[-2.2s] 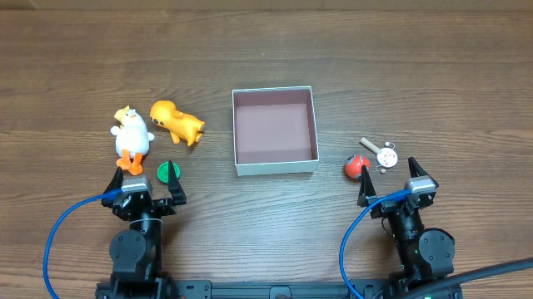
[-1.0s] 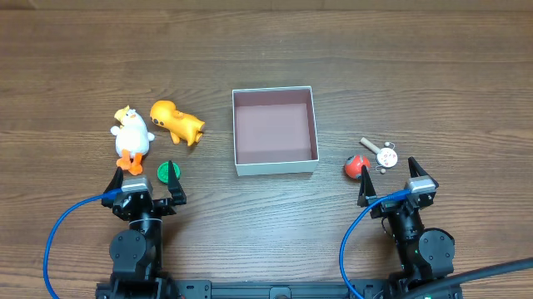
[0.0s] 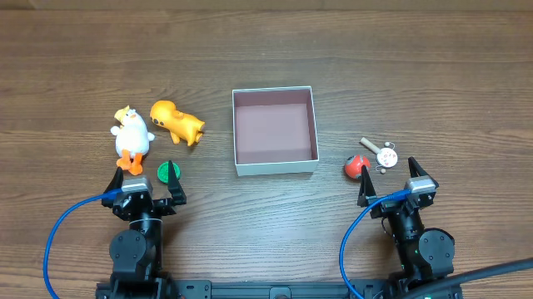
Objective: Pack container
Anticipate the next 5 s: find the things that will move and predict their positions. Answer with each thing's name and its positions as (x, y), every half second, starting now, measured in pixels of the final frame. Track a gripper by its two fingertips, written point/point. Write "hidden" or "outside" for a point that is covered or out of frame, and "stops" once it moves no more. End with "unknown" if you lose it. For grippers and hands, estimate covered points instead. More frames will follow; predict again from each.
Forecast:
robot's left gripper: (123, 167)/(169, 162) (123, 167)/(169, 162) (123, 167)/(169, 162) (123, 168)/(169, 162) (123, 168)/(169, 162) (123, 168)/(169, 162) (126, 167)/(172, 163) (128, 154)/(177, 157) (124, 109)/(177, 110) (147, 91)/(193, 84) (156, 112)/(192, 90)
robot's right gripper: (364, 170)/(408, 159) (364, 168)/(409, 157) (360, 166)/(404, 151) (355, 123)/(399, 117) (338, 106)/(377, 108) (334, 111)/(373, 114) stops

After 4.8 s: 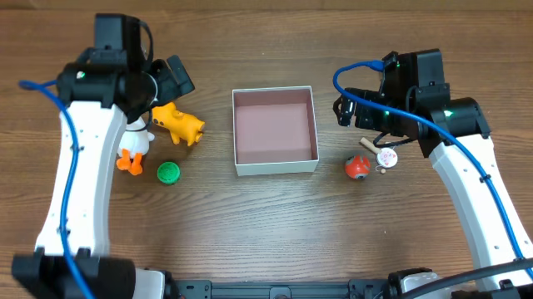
orange animal toy: (177, 122) (177, 122) (177, 122) (181, 92) (231, 85) (266, 91) (263, 103) (257, 113) (256, 120) (254, 127) (252, 132)
robot's left gripper: (147, 103)/(187, 81) (164, 123)/(197, 100) (181, 127)/(189, 122) (187, 98)/(190, 97) (237, 75)/(240, 75) (270, 94)/(273, 94) (265, 114)/(266, 114) (259, 116)/(260, 116) (254, 122)/(256, 122) (253, 122)/(257, 122) (246, 122)/(261, 123)

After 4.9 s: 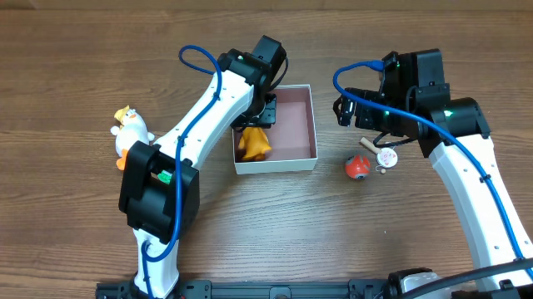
white plush duck: (132, 140) (132, 140) (132, 140) (132, 140) (132, 140) (135, 138) (138, 136) (138, 133) (138, 133) (138, 116) (201, 98)
robot's left gripper: (246, 122)/(261, 123) (237, 124)/(251, 125) (161, 111)/(193, 107) (119, 141)/(151, 132) (114, 150)/(155, 140) (125, 148)/(155, 143) (140, 145)/(140, 145) (119, 142)/(159, 138) (121, 136)/(160, 131) (140, 136)/(142, 136) (194, 76)/(196, 75)

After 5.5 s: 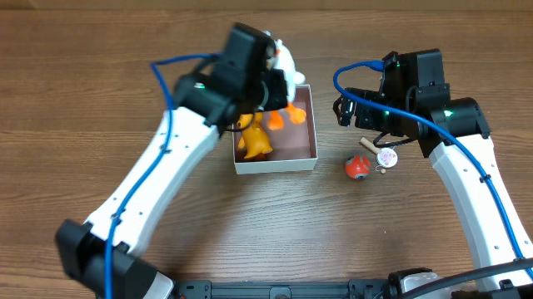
white plush duck: (280, 81) (288, 94) (288, 99) (289, 103) (292, 110) (294, 118) (295, 123) (296, 128) (297, 130) stops
robot's left gripper: (281, 91)/(284, 91) (288, 94)/(291, 93) (286, 103)/(289, 103) (289, 107)/(292, 107) (288, 117)/(290, 117) (292, 119)/(294, 119) (299, 129)/(301, 129) (295, 131)/(301, 131) (287, 129)/(310, 131) (280, 126)/(310, 128) (237, 113)/(267, 112)

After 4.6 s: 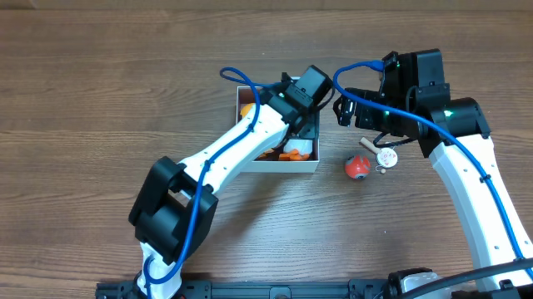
green round disc: hidden hidden hidden hidden hidden (168, 172) (168, 172) (168, 172) (171, 171) (172, 165) (169, 138)
robot's left gripper: (278, 124)/(307, 126) (218, 117)/(249, 115) (173, 127)/(206, 123) (164, 132)/(198, 127) (162, 175)/(197, 165) (150, 173)/(189, 159) (153, 172)/(190, 160) (155, 175)/(192, 165) (162, 174)/(186, 168) (163, 173)/(182, 169) (159, 141)/(180, 137)

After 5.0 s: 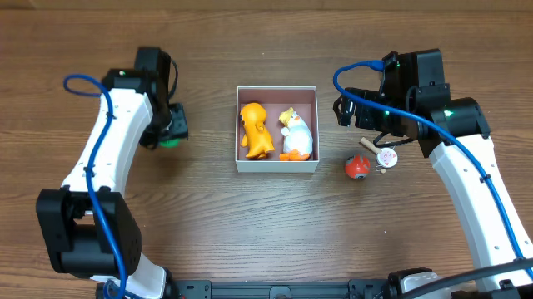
green round disc: (169, 136) (209, 133) (184, 136) (187, 142) (190, 138) (191, 136) stops
robot's left gripper: (160, 138)/(181, 134) (208, 104)/(232, 104) (210, 112)/(240, 112) (159, 116)/(203, 107) (168, 133)/(209, 131) (175, 133)/(214, 131) (181, 141)/(218, 140) (176, 142)/(209, 139) (183, 141)/(206, 139) (183, 141)/(207, 139) (179, 133)/(213, 130)

